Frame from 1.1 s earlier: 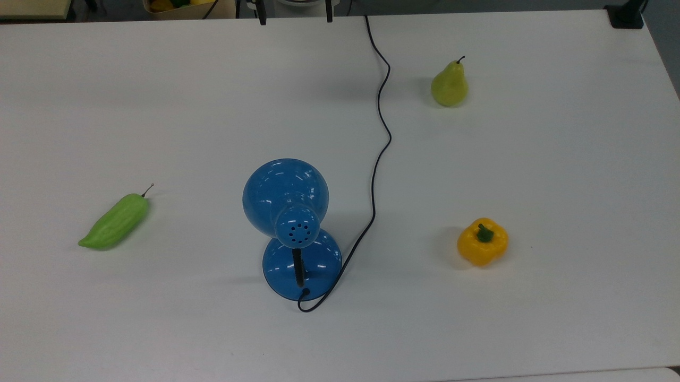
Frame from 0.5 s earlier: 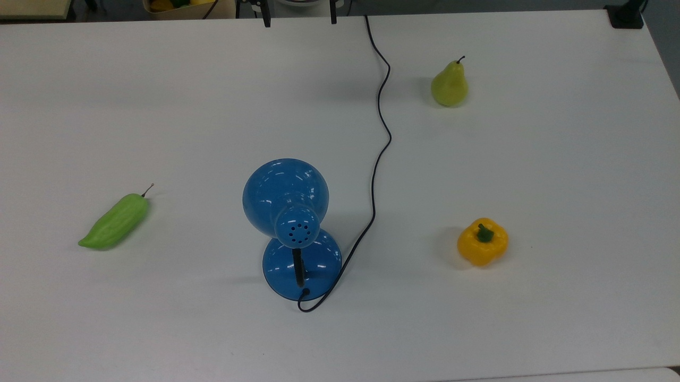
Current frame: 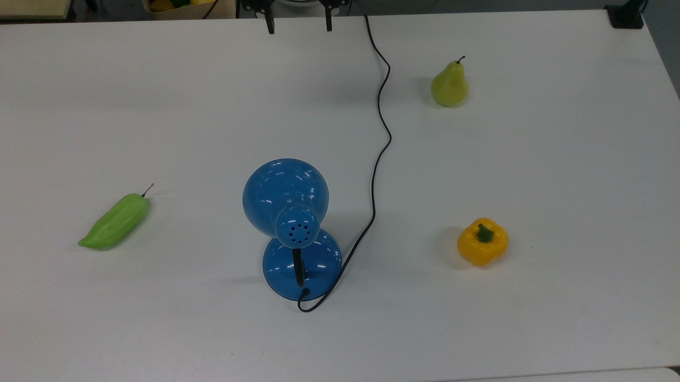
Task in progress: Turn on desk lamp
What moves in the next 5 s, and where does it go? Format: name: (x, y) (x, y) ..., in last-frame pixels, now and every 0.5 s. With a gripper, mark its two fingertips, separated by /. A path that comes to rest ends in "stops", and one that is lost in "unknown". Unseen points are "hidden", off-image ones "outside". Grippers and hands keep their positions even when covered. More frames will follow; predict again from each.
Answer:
black robot gripper: (271, 33)/(329, 30) (286, 38)/(317, 36) (299, 41)/(304, 40) (297, 51)/(302, 51) (286, 91)/(290, 91) (284, 134)/(288, 134) (284, 174)/(288, 174) (287, 203)/(292, 203) (290, 225)/(294, 225) (295, 233)/(299, 233) (296, 236)/(301, 236)

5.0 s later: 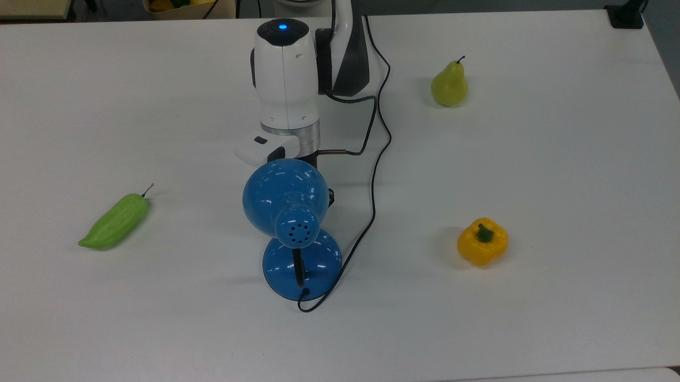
black robot gripper: (296, 236)/(301, 236) (296, 237)/(301, 237) (296, 237)/(301, 237) (297, 238)/(302, 238) (297, 237)/(302, 237) (294, 226)/(301, 226) (279, 170)/(309, 169) (263, 88)/(317, 87) (255, 21)/(317, 20) outside outside

